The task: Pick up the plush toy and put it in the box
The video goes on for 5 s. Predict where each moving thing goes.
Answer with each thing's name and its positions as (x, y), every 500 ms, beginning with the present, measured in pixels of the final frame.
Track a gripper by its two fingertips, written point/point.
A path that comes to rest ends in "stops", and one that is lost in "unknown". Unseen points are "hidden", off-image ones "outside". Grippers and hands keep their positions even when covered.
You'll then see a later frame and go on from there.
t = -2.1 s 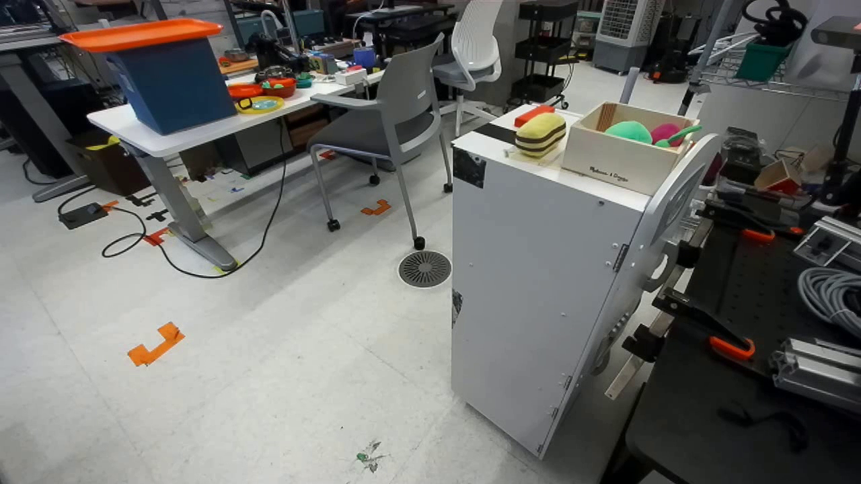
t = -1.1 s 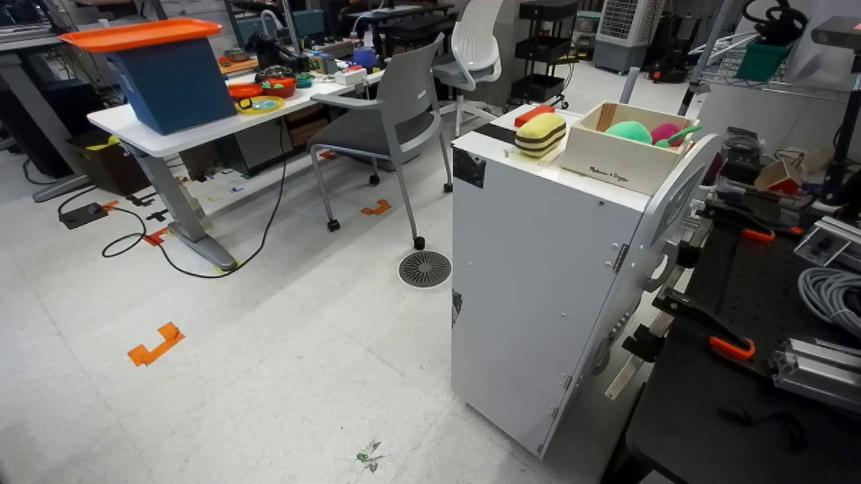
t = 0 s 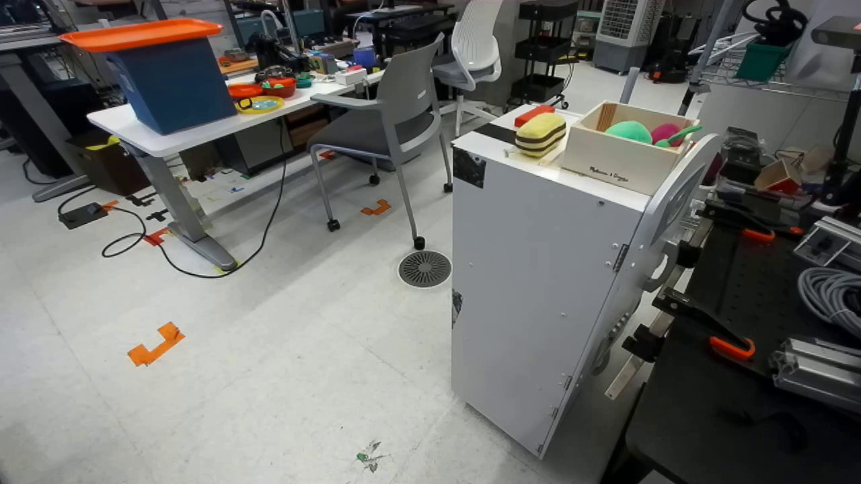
black robot gripper: outside outside outside outside outside outside outside outside (527, 78)/(577, 62) (535, 97)/(585, 81) (539, 116)/(583, 97)

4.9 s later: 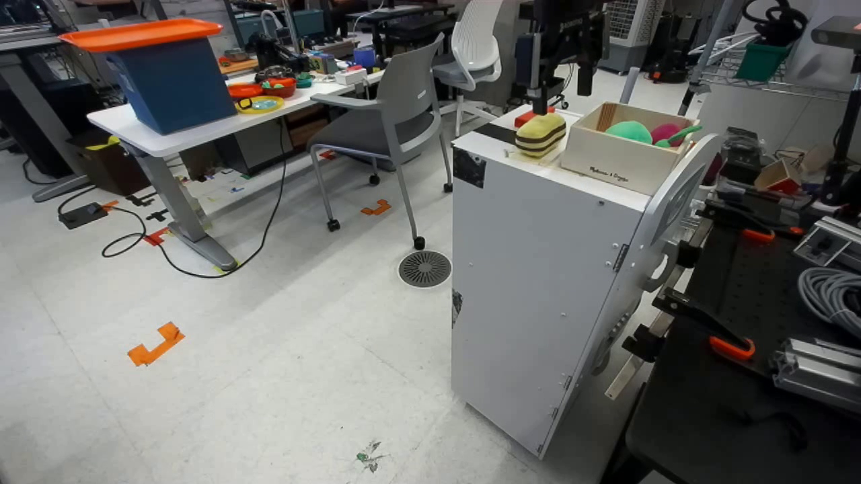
yellow and brown striped plush toy: (541, 136) (539, 136) (537, 136) (537, 135) (534, 132) (526, 93) (561, 8) (613, 3) (644, 5) (657, 14) (664, 25)
black robot gripper: (540, 114)/(584, 95) (534, 124)/(577, 104) (530, 132)/(570, 113) (530, 131)/(557, 122) (527, 122)/(546, 118) (522, 87)/(537, 85) outside outside outside outside outside

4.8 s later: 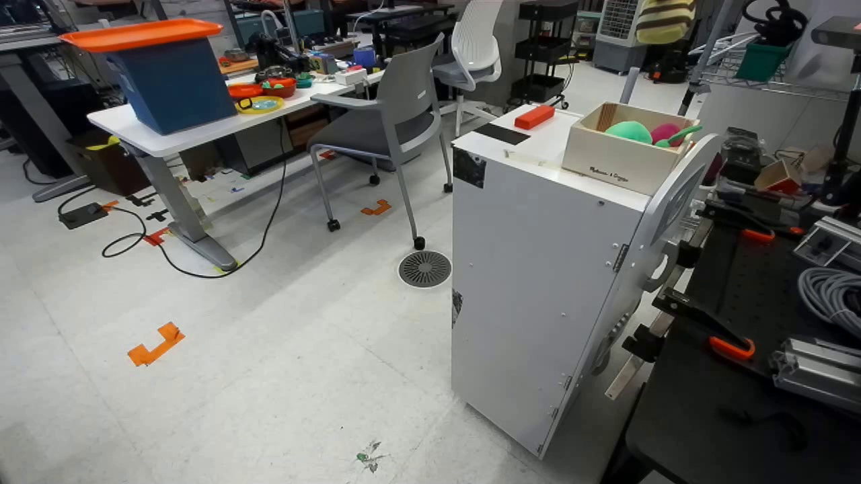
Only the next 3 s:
yellow and brown striped plush toy: (665, 17) (663, 37) (654, 90) (651, 109) stops

